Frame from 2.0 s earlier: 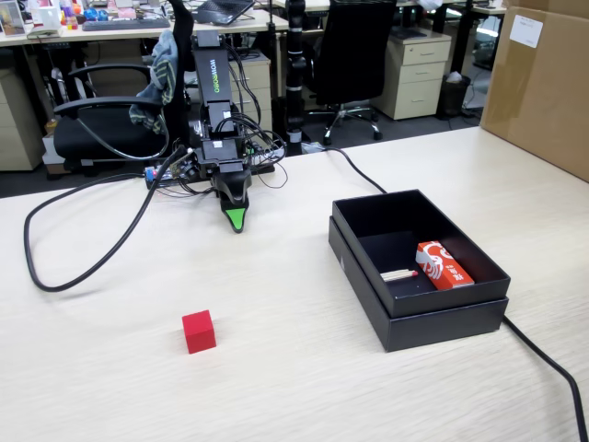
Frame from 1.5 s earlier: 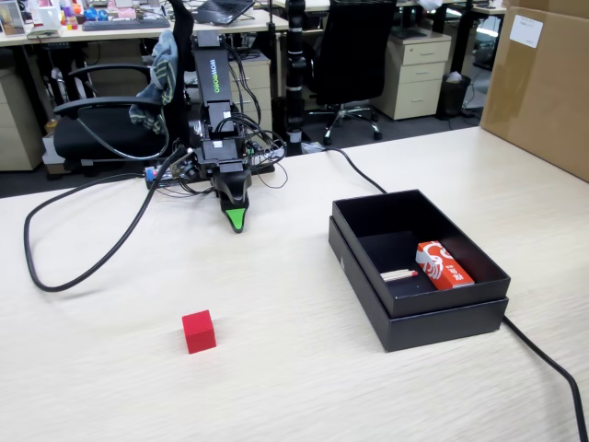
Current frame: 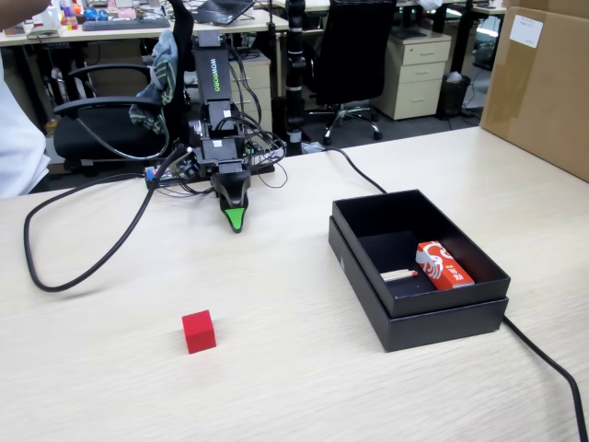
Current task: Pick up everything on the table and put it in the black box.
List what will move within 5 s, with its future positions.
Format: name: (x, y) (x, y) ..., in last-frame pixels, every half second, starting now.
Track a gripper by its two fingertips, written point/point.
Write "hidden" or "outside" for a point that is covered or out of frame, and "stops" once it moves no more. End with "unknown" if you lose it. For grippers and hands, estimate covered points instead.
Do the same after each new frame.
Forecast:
red cube: (199, 331) (199, 331) (199, 331) (199, 331) (199, 331) (199, 331) (198, 328) (195, 322) (273, 232) (352, 141) (370, 207)
black robot gripper: (237, 231)/(235, 205) (229, 209)/(227, 195) (204, 246)/(208, 243) (190, 278)/(197, 284) (192, 301)/(198, 315) (194, 324)/(200, 345) (195, 324)/(200, 341) (193, 322)/(197, 341) (268, 237)/(283, 242) (342, 152)/(369, 144) (363, 214)/(383, 214)

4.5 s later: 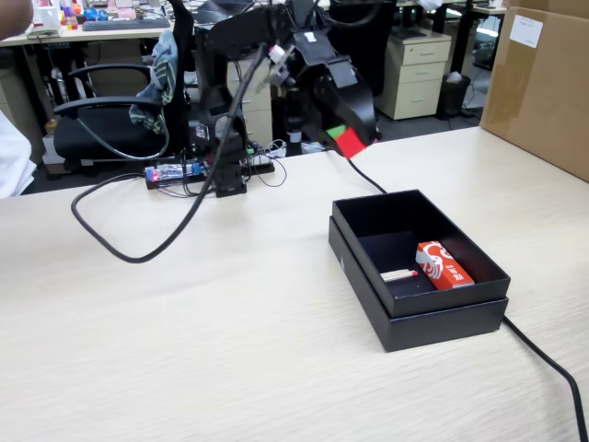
red cube: (352, 141) (370, 207) (380, 241) (385, 251) stops
black robot gripper: (342, 152)/(369, 144) (363, 214)/(383, 214) (370, 239)/(396, 243) (370, 233)/(405, 234) (351, 196)/(384, 182) (273, 177)/(289, 156) (257, 196)/(267, 178) (244, 215)/(249, 198) (243, 231)/(251, 206) stops

